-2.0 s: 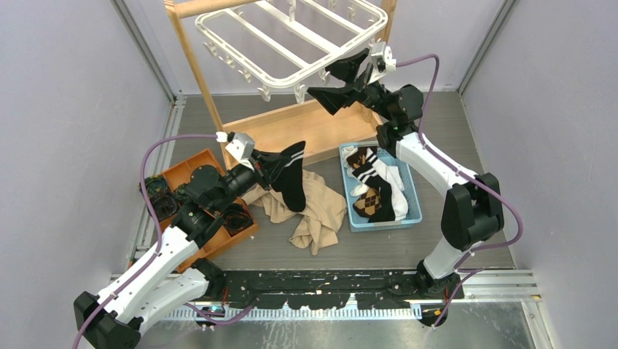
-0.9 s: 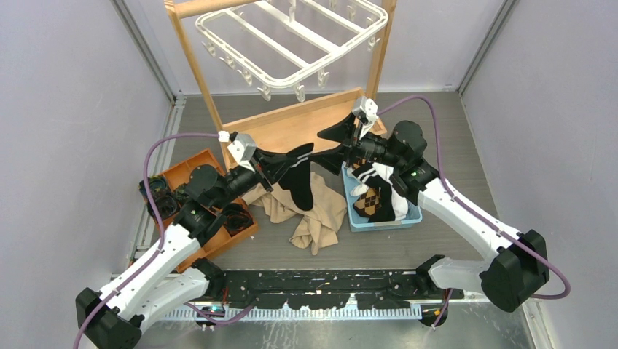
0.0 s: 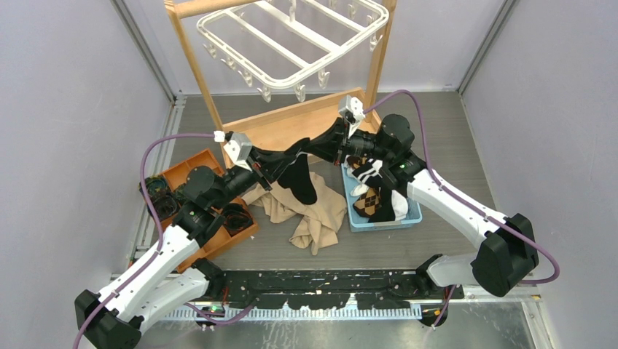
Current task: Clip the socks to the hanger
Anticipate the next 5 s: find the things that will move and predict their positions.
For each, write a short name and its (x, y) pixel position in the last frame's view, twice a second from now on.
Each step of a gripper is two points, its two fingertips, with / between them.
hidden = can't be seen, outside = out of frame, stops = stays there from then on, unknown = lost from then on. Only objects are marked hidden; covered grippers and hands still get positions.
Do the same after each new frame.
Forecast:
black sock with white stripes: (297, 173) (307, 165) (316, 158) (319, 155) (319, 154) (320, 153) (320, 152) (319, 151) (312, 146) (307, 141) (308, 141)
robot's left gripper: (294, 153)/(294, 154) (282, 144)/(295, 155) (277, 121)/(299, 137) (285, 99)/(309, 116) (287, 80)/(307, 95) (294, 79)/(309, 92) (297, 79)/(309, 88) (299, 78)/(305, 82) (297, 77)/(302, 80) (294, 76)/(298, 78) (290, 75)/(298, 78)
robot's right gripper: (302, 147)/(302, 147) (308, 141)/(309, 141) (323, 133)/(323, 133) (324, 131)/(324, 131) (327, 130)/(327, 130) (328, 129)/(328, 129) (328, 128)/(328, 128) (328, 128)/(328, 128) (320, 114)/(320, 114) (314, 116)/(314, 116) (314, 117)/(314, 117)

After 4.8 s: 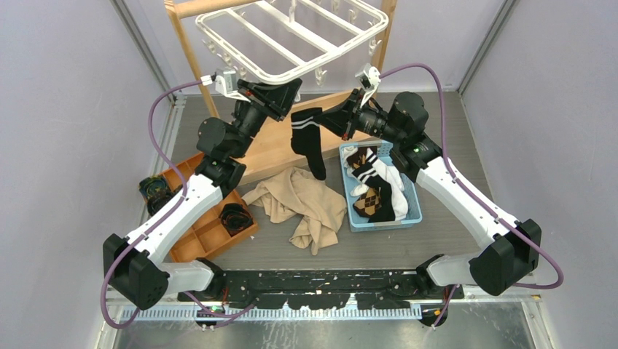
robot's right gripper: (314, 117)/(314, 117) (314, 118)/(314, 118) (314, 118)/(314, 118) (315, 119)/(315, 119) (314, 119)/(314, 119) (311, 127)/(311, 127) (307, 129)/(307, 129) (314, 115)/(314, 115) (308, 114)/(308, 114) (302, 115)/(302, 115) (300, 113)/(300, 113)

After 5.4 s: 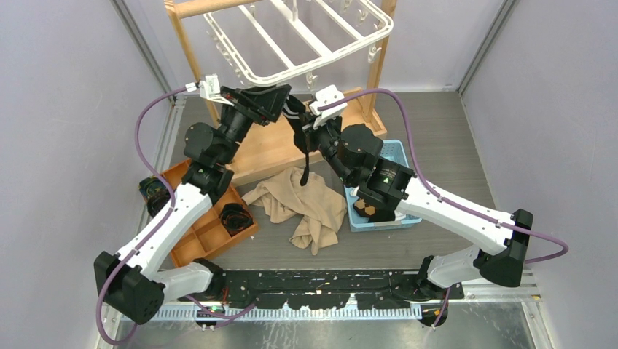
black sock with white stripes: (301, 132) (287, 126) (292, 130) (300, 133) (307, 135) (304, 129) (306, 137) (302, 133) (307, 135) (300, 133) (306, 136)
robot's left gripper: (275, 83)/(287, 84) (263, 105)/(279, 107) (255, 142)/(277, 147) (260, 160)/(282, 165) (261, 161)/(283, 164) (260, 160)/(283, 165) (261, 160)/(283, 165) (268, 154)/(288, 164) stops
robot's right gripper: (300, 113)/(302, 113) (303, 124)/(325, 113) (342, 121)/(368, 117) (359, 153)/(384, 156) (360, 172)/(379, 173) (356, 173)/(370, 171) (362, 176)/(364, 175) (366, 163)/(368, 163) (359, 180)/(369, 178) stops

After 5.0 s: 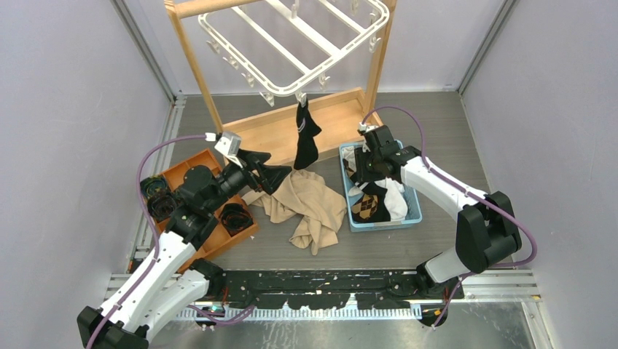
black sock with white stripes: (377, 196) (377, 196) (377, 195) (382, 195) (382, 195) (382, 195) (382, 195) (382, 195) (382, 195) (383, 194) (389, 181)
robot's right gripper: (358, 179)/(366, 177) (358, 183)/(360, 183) (363, 172)/(366, 171) (382, 173)/(393, 172) (372, 165)/(390, 164) (375, 171)/(388, 171) (386, 165)/(396, 166) (376, 163)/(392, 165) (382, 165)/(394, 166) (388, 172)/(391, 172) (397, 152)/(397, 152)

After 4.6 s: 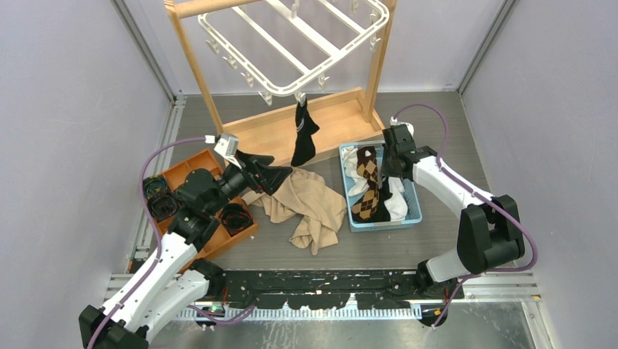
black sock with white stripes: (383, 194) (389, 178) (374, 164) (351, 143) (335, 156) (319, 169) (312, 171) (311, 167) (306, 165) (301, 174) (300, 184)
robot's left gripper: (273, 157)/(290, 166) (273, 150)/(289, 163) (283, 145)/(295, 166) (284, 141)/(295, 163) (291, 147)/(301, 171) (291, 148)/(299, 169) (294, 151)/(299, 166) (296, 154)/(298, 159) (293, 153)/(294, 154) (292, 158)/(293, 160) (293, 167)/(293, 168)
robot's right gripper: (388, 172)/(390, 172) (397, 150)/(397, 150) (375, 139)/(376, 139) (358, 125)/(358, 124) (327, 149)/(327, 149) (314, 157)/(314, 157) (312, 153)/(312, 153) (311, 149)/(311, 148) (311, 142)/(314, 137) (304, 157)/(313, 136) (300, 167)/(302, 150)

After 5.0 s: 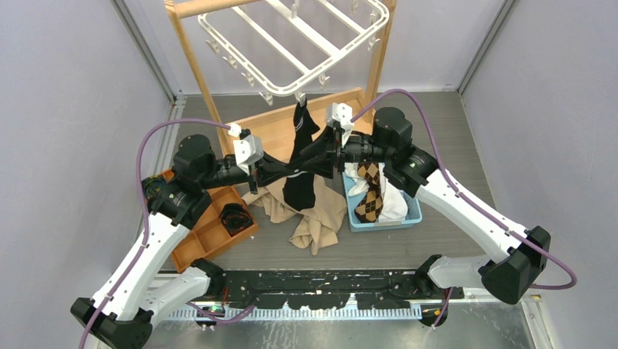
black sock with white stripes: (299, 185) (296, 185) (292, 182) (291, 178) (290, 177) (290, 174) (290, 174) (291, 175) (291, 171) stops
robot's left gripper: (294, 169)/(294, 170) (292, 166)/(294, 170) (283, 148)/(293, 166) (281, 141)/(288, 154) (288, 147)/(289, 149) stops
robot's right gripper: (298, 167)/(300, 154) (297, 163)/(297, 162) (293, 155)/(293, 153) (293, 155)/(293, 153) (293, 154)/(293, 153) (306, 154)/(311, 136) (343, 114)/(355, 92) (334, 95)/(339, 75) (319, 97)/(321, 72) (312, 96)/(314, 72) (311, 97)/(314, 74)

